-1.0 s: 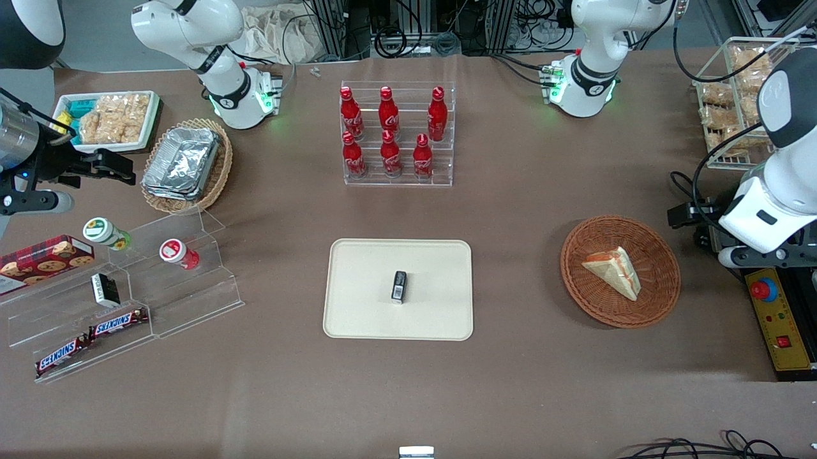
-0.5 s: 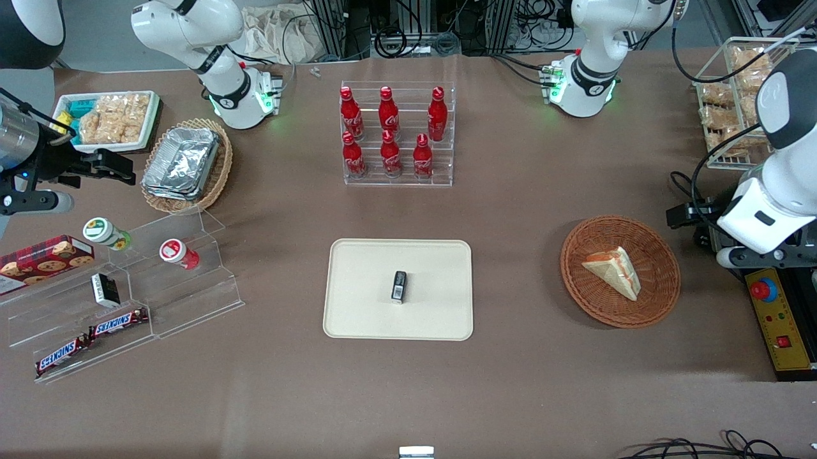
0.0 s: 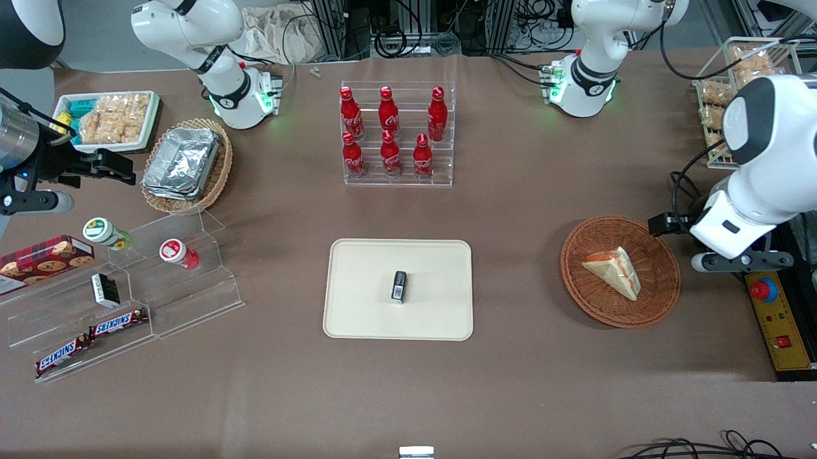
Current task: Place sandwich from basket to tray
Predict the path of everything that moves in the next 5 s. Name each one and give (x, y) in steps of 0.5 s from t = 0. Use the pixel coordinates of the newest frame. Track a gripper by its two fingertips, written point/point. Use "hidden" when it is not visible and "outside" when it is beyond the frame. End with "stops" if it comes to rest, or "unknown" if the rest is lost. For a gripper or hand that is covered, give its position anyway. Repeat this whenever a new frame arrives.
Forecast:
triangular wrapped sandwich: (615, 272) (615, 272) (615, 272) (615, 272) (620, 262) (626, 247) (611, 235) (544, 237) (497, 258) (467, 279) (453, 284)
right gripper: (650, 221)/(654, 235) (628, 227)/(633, 239) (616, 257)/(623, 267) (608, 270)/(617, 279) (614, 262)/(623, 272) (625, 248)/(634, 260) (604, 231)/(612, 243) (529, 226)/(542, 235) (488, 256)/(504, 258) (459, 279)/(475, 279) (444, 286)/(463, 286)

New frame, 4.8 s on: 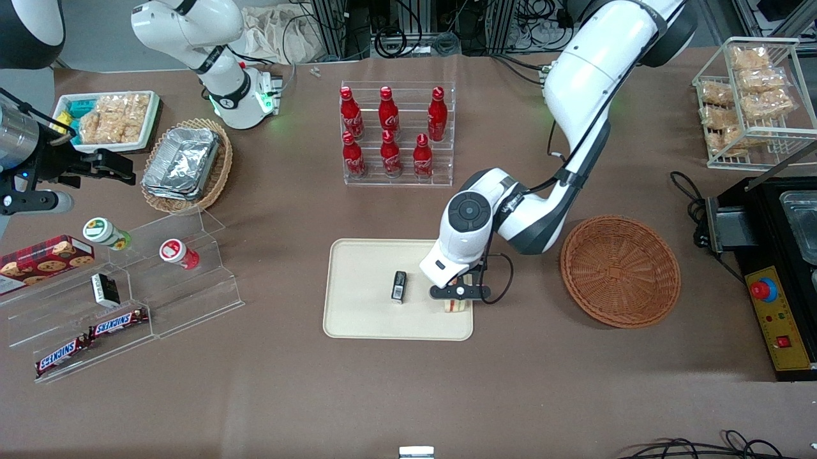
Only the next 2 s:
right gripper: (446, 286)/(463, 286) (441, 286)/(462, 286) (445, 278)/(468, 278) (493, 250)/(515, 250) (581, 226)/(602, 227)

